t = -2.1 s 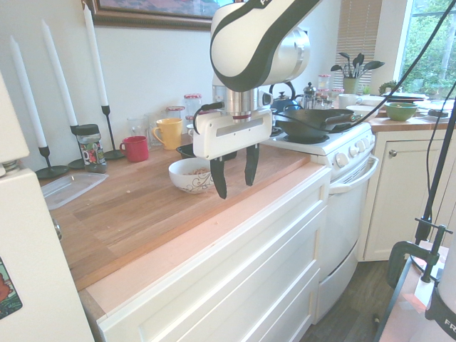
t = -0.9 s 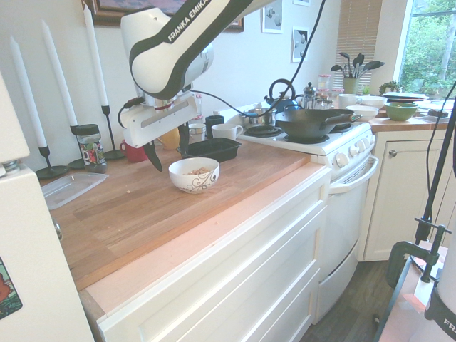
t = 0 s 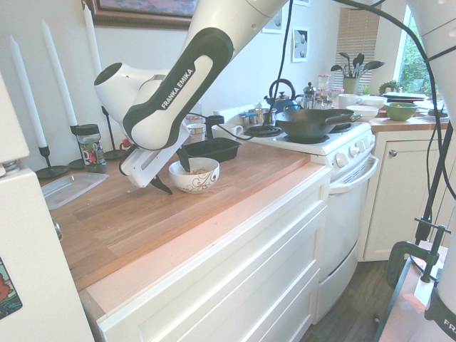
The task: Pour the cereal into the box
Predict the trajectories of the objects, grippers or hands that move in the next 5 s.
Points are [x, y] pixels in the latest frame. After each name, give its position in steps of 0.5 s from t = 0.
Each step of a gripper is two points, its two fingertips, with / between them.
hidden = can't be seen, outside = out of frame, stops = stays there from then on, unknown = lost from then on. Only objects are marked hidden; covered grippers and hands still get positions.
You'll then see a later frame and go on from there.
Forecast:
white patterned bowl: [194, 175] [194, 175] [195, 175] [196, 173] [189, 160] [180, 138] [184, 125] [188, 124] [190, 127] stops
light brown cereal: [197, 172] [197, 172] [199, 172] [200, 170] hidden hidden hidden hidden hidden hidden [203, 151]
robot gripper: [172, 194]/[189, 172] [175, 193]/[188, 175] [179, 192]/[187, 176] [182, 190]/[186, 174] [172, 174]/[177, 159] [160, 148]/[168, 134] [163, 130]/[172, 118] [168, 124]/[180, 114] [171, 122]/[185, 115] [174, 120]/[189, 115] [176, 117]/[192, 114]

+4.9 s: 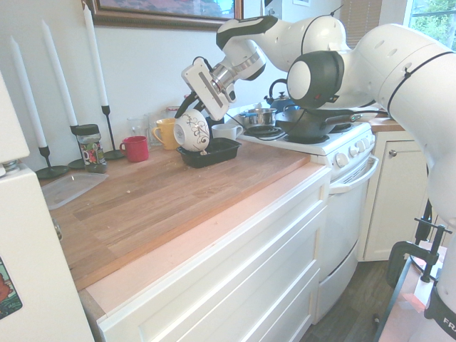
white patterned bowl: [192, 130] [192, 127] [192, 124] [192, 120] [193, 115] [189, 110] [177, 105] [166, 111] [165, 130] [167, 151] [164, 166]
robot gripper: [176, 118]/[192, 115] [178, 112]/[195, 111] [180, 106]/[196, 108] [180, 102]/[196, 104] [180, 98]/[197, 100] [174, 98]/[189, 96] [156, 104]/[169, 94] [144, 118]/[153, 104] [144, 141]/[150, 126] [149, 164]/[154, 148] [148, 181]/[153, 165]

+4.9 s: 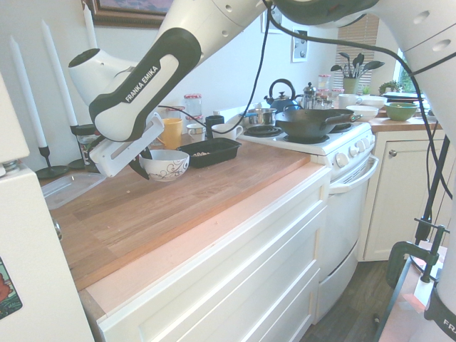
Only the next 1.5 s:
white patterned bowl: [164, 165] [163, 171] [161, 175] [160, 175]
robot gripper: [148, 180]/[153, 163] [150, 188]/[154, 172] [150, 195]/[155, 176] [149, 197]/[157, 175]

